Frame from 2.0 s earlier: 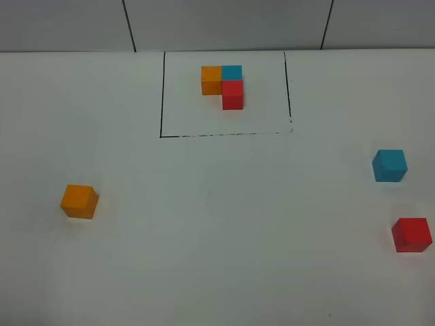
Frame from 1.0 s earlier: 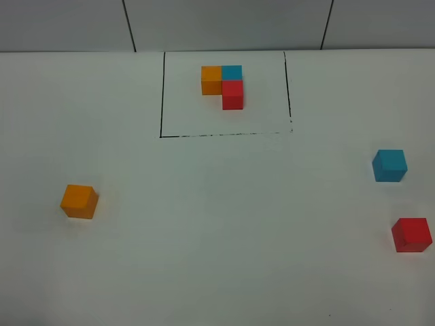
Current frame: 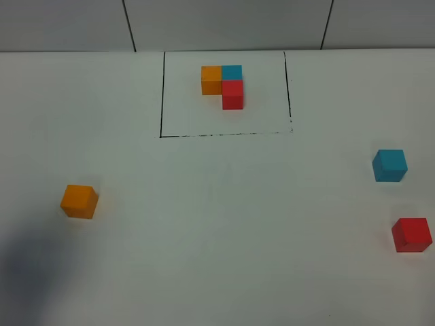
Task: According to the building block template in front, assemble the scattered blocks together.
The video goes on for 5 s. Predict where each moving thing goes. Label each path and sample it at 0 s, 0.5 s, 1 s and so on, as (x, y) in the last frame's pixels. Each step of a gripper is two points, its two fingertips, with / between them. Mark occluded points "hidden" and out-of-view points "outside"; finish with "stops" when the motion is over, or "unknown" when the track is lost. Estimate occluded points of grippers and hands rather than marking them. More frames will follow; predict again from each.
orange cube: (80, 202) (80, 202) (80, 202) (80, 202) (80, 202) (85, 194) (132, 172) (211, 139) (220, 147) (225, 156) (225, 157)
left gripper: outside (43, 198)/(0, 194) (76, 195)/(18, 190) (90, 196)/(33, 193) (101, 207)/(50, 206) (101, 204)/(65, 198) (141, 188)/(120, 175) (213, 161)/(206, 140) (218, 169)/(215, 146) (220, 176)/(220, 152) (220, 179)/(220, 153)

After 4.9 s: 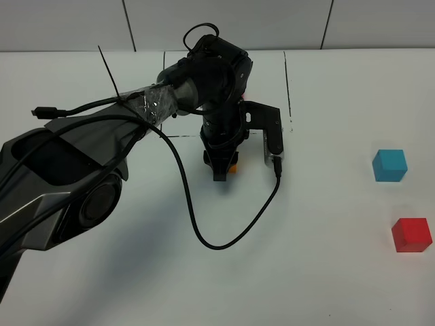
left gripper: (220, 179)/(220, 153) (220, 179)/(220, 153) (221, 171)/(222, 144) (225, 157)/(224, 128) (198, 119)/(202, 95) (131, 81)/(136, 61) (56, 82)/(55, 60) outside outside outside outside

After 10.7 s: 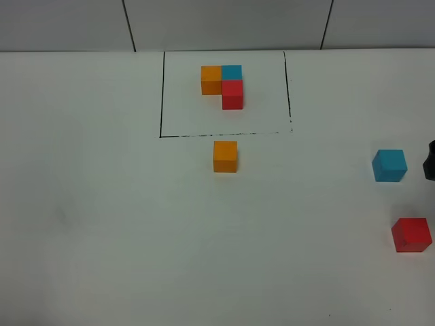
blue cube: (389, 166) (389, 166) (389, 166) (389, 166) (389, 166) (389, 166) (391, 165) (395, 162) hidden hidden (313, 150)
right gripper: (428, 177)/(434, 178) (406, 168)/(434, 167) (389, 168)/(430, 165) (374, 170)/(424, 167) (360, 173)/(418, 168) (369, 175)/(417, 169) (373, 178)/(415, 172) (383, 175)/(413, 169) (362, 160)/(380, 147) (346, 169)/(356, 150) (331, 177)/(332, 153)

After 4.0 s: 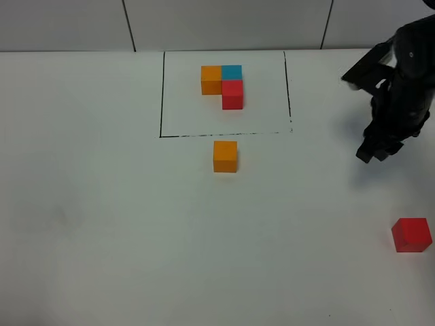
blue cube: hidden hidden hidden (302, 150) (277, 151) (262, 154) (254, 158) (249, 159) stops
right gripper: (363, 160)/(382, 147) (348, 168)/(358, 150) (332, 177)/(334, 153) (313, 179)/(310, 153) (290, 175)/(287, 150) (275, 178)/(273, 152) (267, 182)/(264, 156) (261, 184)/(259, 158) (262, 184)/(259, 157) (264, 185)/(261, 156) (264, 183)/(261, 153)

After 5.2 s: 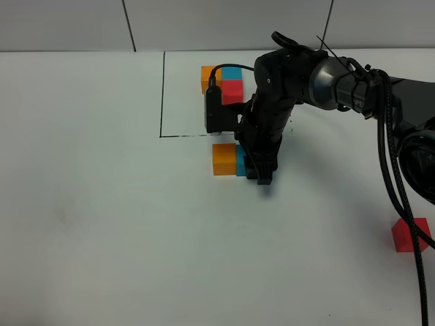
red cube: (412, 235) (412, 235) (412, 235) (412, 235) (412, 235) (413, 234) (404, 243) (344, 235) (300, 219) (263, 202) (247, 191)
right gripper: (264, 183)/(261, 151) (300, 173)/(311, 161) (351, 190)/(386, 187) (380, 221)/(431, 216) (385, 242)/(434, 238) (395, 248)/(432, 245) (388, 256)/(422, 257) (327, 245)/(361, 249) (283, 230)/(316, 232) (247, 215)/(279, 215) (233, 204)/(263, 203)

